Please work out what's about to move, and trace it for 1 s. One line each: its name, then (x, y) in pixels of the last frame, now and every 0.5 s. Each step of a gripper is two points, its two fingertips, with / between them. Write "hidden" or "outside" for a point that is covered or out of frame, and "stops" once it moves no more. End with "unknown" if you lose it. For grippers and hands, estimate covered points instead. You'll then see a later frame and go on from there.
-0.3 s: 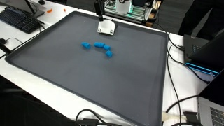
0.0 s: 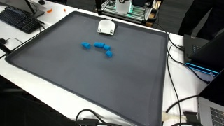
gripper: (99, 9)/(100, 15) (93, 5)/(100, 11) (92, 8)/(105, 13)

